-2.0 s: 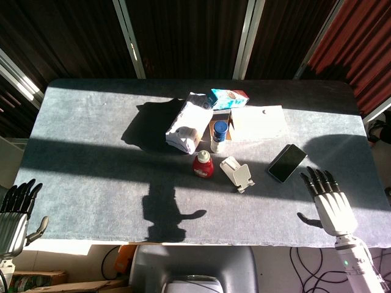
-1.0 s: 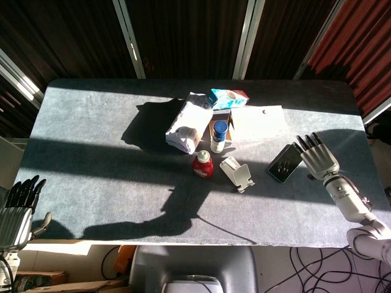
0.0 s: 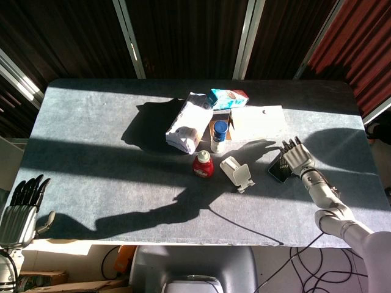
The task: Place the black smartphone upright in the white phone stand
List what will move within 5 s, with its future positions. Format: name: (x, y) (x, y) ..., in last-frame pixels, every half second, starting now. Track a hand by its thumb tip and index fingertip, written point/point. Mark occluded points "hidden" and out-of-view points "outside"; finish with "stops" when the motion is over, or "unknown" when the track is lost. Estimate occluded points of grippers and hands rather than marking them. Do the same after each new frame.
black smartphone: (287, 163) (290, 166) (291, 175) (292, 179) (293, 181) (293, 181) (294, 182) (294, 184) (294, 185) (295, 179) (291, 165)
right robot hand: (292, 175)/(280, 148) (298, 177)/(288, 152) (304, 189)/(292, 161) (302, 192)/(293, 165) (299, 193)/(293, 167) (297, 193)/(293, 168) (296, 194)/(294, 169) (296, 196)/(294, 171) (298, 197)/(293, 172) (300, 191)/(292, 167) (296, 176)/(282, 159)

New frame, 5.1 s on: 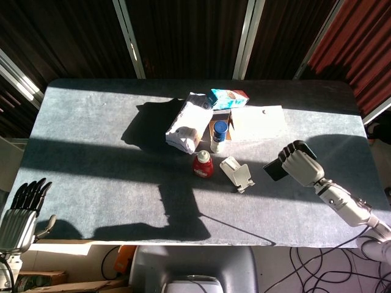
black smartphone: (290, 162) (265, 155) (251, 158) (246, 162) (248, 164) (247, 164) (245, 162) (239, 163) (240, 166) stops
left robot hand: (54, 216)/(51, 183) (56, 215)/(53, 182) (57, 214)/(54, 181) (58, 214)/(56, 181) (59, 214)/(56, 181) (60, 214)/(59, 181) (62, 213)/(60, 181) (62, 213)/(61, 180) (65, 213)/(65, 181) stops
right robot hand: (295, 172)/(280, 157) (274, 161)/(252, 153) (263, 157)/(235, 153) (257, 159)/(227, 153) (260, 160)/(228, 154) (259, 161)/(226, 154) (256, 158)/(221, 152) (249, 156)/(211, 153) (250, 159)/(212, 156) stops

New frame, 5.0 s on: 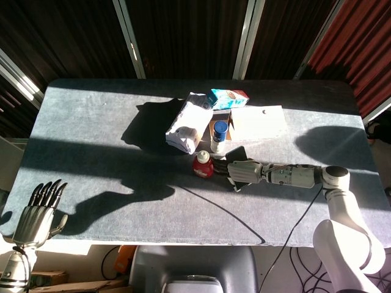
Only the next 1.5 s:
left robot hand: (66, 215)/(67, 183) (64, 217)/(64, 185) (54, 219)/(52, 185) (53, 219)/(49, 185)
right robot hand: (249, 160)/(210, 157) (247, 162)/(217, 158) (256, 170)/(251, 165) (298, 212)/(309, 172)

